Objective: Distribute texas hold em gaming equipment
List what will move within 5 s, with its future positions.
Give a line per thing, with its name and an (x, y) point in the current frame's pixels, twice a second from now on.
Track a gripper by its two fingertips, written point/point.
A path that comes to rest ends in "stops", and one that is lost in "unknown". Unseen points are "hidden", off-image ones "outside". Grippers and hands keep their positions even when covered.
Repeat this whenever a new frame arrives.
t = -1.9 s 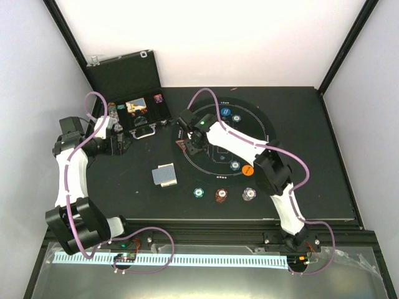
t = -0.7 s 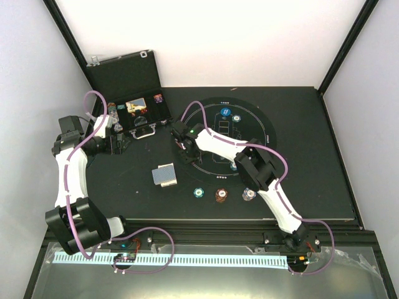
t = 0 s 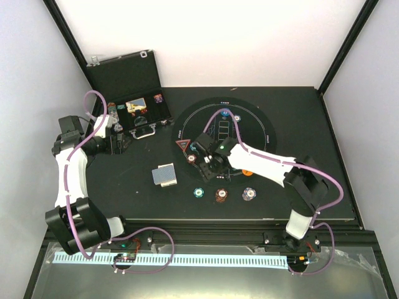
red poker chip stack: (221, 194) (221, 194) hidden hidden hidden hidden hidden hidden hidden (224, 122) (224, 122)
robot's right gripper: (204, 175)/(219, 167) (213, 196)/(229, 187) (213, 197)/(226, 189) (216, 196)/(225, 190) (216, 195)/(225, 190) (215, 174)/(223, 170) (213, 128)/(222, 126) (223, 124)/(231, 122) (221, 122)/(230, 120) (219, 120)/(232, 117) (208, 174)/(226, 166)

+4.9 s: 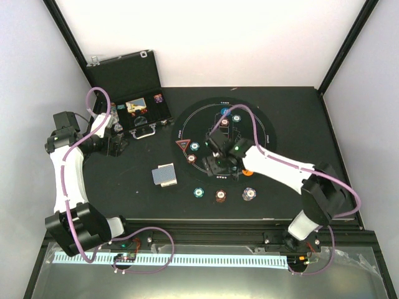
red poker chip stack: (221, 196) hidden hidden hidden hidden hidden (245, 153) stops
robot's right gripper: (207, 166)/(225, 159) (210, 199)/(227, 191) (213, 199)/(226, 193) (215, 196)/(224, 192) (216, 196)/(225, 192) (222, 178)/(231, 175) (243, 155)/(252, 153) (241, 153)/(250, 152) (242, 153)/(251, 152) (244, 155)/(262, 154) (238, 183)/(259, 181)

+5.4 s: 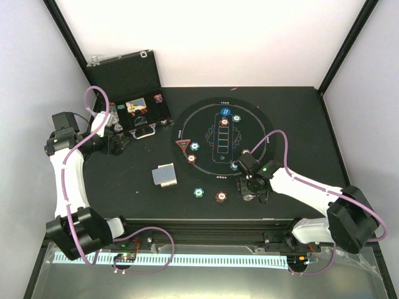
purple and white poker chip stack: (249, 194) (249, 194) (249, 194) hidden (201, 151) (201, 153) stops
robot's right gripper: (240, 190)/(257, 188) (244, 191)/(255, 190) (245, 191)/(254, 190) (236, 176)/(246, 175) (204, 154)/(213, 152) (197, 153)/(205, 150) (197, 153)/(208, 149) (201, 152)/(216, 146) (233, 179)/(253, 174) (240, 191)/(257, 188) (243, 196)/(254, 194)

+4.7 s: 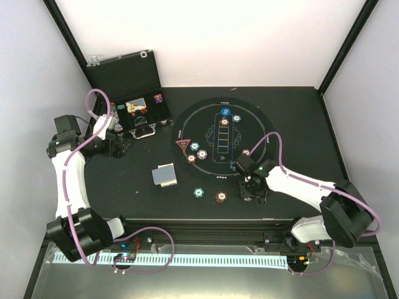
purple and white poker chip stack: (249, 195) hidden hidden hidden hidden hidden hidden hidden hidden (248, 119) (248, 119)
robot's left gripper: (115, 136)/(133, 143) (116, 136)/(133, 143) (116, 136)/(133, 143) (116, 136)/(133, 143) (116, 136)/(133, 143) (116, 138)/(133, 144) (116, 138)/(133, 144) (116, 139)/(132, 145) (116, 139)/(133, 146) (117, 144)/(133, 153) (116, 142)/(132, 152)
robot's right gripper: (241, 194)/(256, 192) (244, 195)/(253, 194) (243, 195)/(253, 194) (243, 192)/(253, 191) (238, 147)/(248, 146) (243, 115)/(252, 115) (246, 119)/(255, 119) (244, 120)/(255, 120) (238, 121)/(254, 121) (233, 175)/(253, 173) (238, 195)/(258, 194)

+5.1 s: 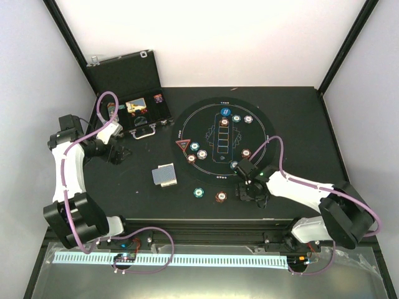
robot's left gripper: (117, 142)/(132, 152) (116, 142)/(132, 153) (116, 142)/(132, 153) (116, 142)/(132, 154) (117, 144)/(132, 156) (118, 145)/(132, 157) (119, 147)/(133, 160) (130, 156)/(141, 172) (152, 162)/(156, 183) (157, 165)/(160, 186) (155, 167)/(158, 188)
robot's right gripper: (238, 196)/(257, 195) (241, 196)/(252, 195) (243, 197)/(253, 196) (242, 191)/(251, 190) (255, 154)/(265, 154) (254, 157)/(263, 157) (254, 155)/(267, 156) (241, 147)/(259, 147) (225, 160)/(244, 160) (226, 163)/(244, 164) (225, 163)/(244, 164)

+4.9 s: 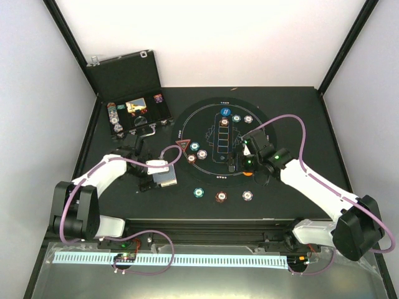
robot's left gripper: (156, 167)/(159, 188) (155, 166)/(158, 186) (155, 166)/(159, 186) (156, 167)/(160, 186) (157, 167)/(160, 185) (158, 170)/(160, 183) (157, 163)/(160, 183) (158, 164)/(160, 183) (158, 168)/(160, 182) (157, 168)/(158, 181) (153, 167)/(155, 180)
robot's right gripper: (225, 163)/(244, 164) (225, 164)/(243, 164) (224, 165)/(242, 165) (224, 164)/(241, 165) (224, 164)/(241, 165) (223, 165)/(240, 165) (218, 165)/(235, 166) (210, 170)/(225, 170) (208, 170)/(224, 170) (206, 170)/(221, 170) (202, 168)/(216, 168)

